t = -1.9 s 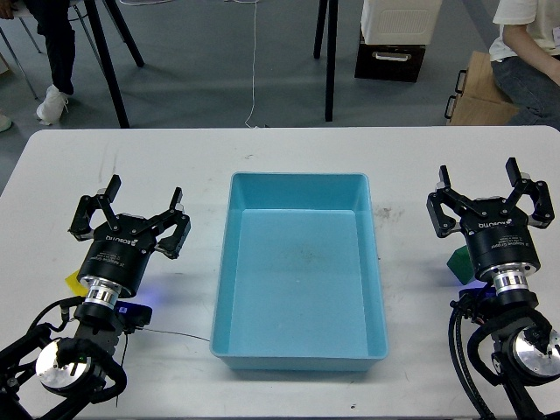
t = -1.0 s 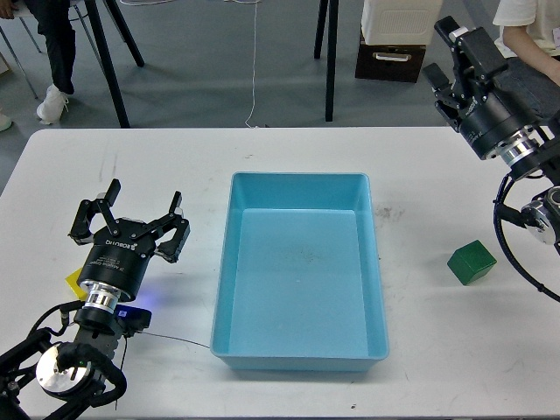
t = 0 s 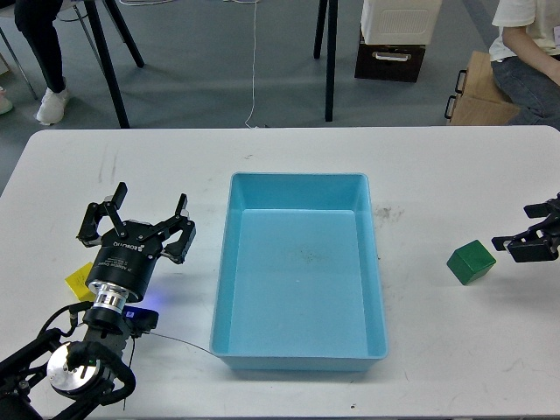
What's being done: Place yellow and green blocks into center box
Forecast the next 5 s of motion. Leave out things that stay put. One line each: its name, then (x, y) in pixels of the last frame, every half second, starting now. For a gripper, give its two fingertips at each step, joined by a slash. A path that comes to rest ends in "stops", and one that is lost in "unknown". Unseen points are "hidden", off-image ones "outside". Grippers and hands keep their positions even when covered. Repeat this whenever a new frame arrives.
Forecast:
green block: (472, 262) (472, 262) (472, 262) (470, 264) (463, 239) (454, 169) (336, 163) (300, 215) (308, 238) (319, 253) (319, 253)
robot's left gripper: (130, 187)/(185, 198) (132, 187)/(187, 198) (135, 190)/(190, 200) (133, 192)/(188, 202) (133, 192)/(187, 202) (132, 192)/(187, 202) (129, 187)/(183, 198) (124, 183)/(180, 193) (115, 180)/(171, 190) (114, 180)/(170, 190) (90, 163)/(148, 182)
robot's right gripper: (481, 224)/(511, 194) (476, 265)/(505, 239) (459, 273)/(488, 248) (445, 271)/(469, 249) (450, 270)/(461, 259) (452, 200)/(452, 200) (326, 147)/(326, 147) (282, 219)/(282, 218) (296, 251)/(299, 232) (295, 263)/(304, 219) (216, 241)/(235, 196)

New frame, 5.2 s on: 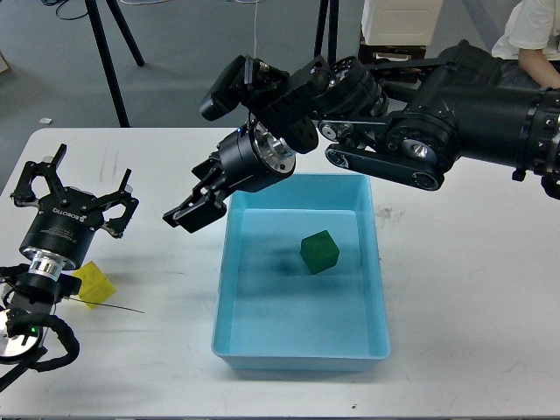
yellow block: (91, 285) (91, 285) (91, 285) (91, 285) (91, 285) (91, 285) (91, 285) (87, 282) (81, 277) (159, 139) (306, 185)
robot's left gripper: (59, 140)/(118, 166) outside/(7, 116) (52, 112)/(27, 125) (73, 194)/(33, 165) (90, 254)/(58, 219) (98, 277)/(69, 242) (93, 278)/(65, 247) (93, 285)/(73, 263) (86, 267)/(83, 264) (147, 128)/(144, 124) (319, 187)/(318, 180)
robot's right gripper: (150, 195)/(180, 156) (113, 46)/(156, 40) outside outside/(366, 21) (509, 74)/(464, 114) (524, 110)/(479, 148) (527, 115)/(482, 152) (525, 117)/(480, 154) (529, 120)/(483, 157) outside/(528, 176) outside/(557, 202)

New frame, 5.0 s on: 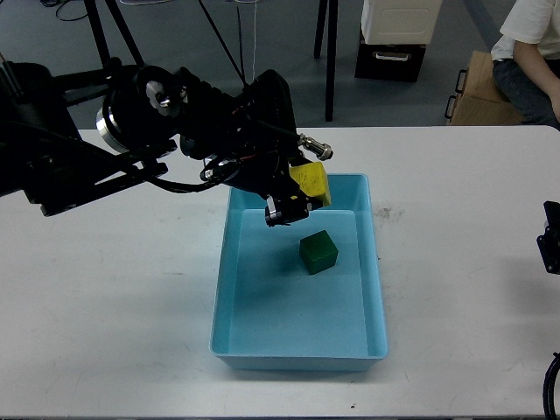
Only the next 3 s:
yellow block: (310, 186) (307, 220) (312, 233) stops
robot's left gripper: (319, 189)/(318, 182) (319, 231)/(318, 221) (322, 248)/(314, 206) (332, 230)/(314, 184) (307, 78)/(277, 78) (115, 16)/(143, 59) (91, 118)/(146, 150)
robot's right gripper: outside/(557, 203) outside outside outside/(546, 211) (544, 124)/(487, 157) (527, 110)/(459, 133) (485, 136)/(423, 156)

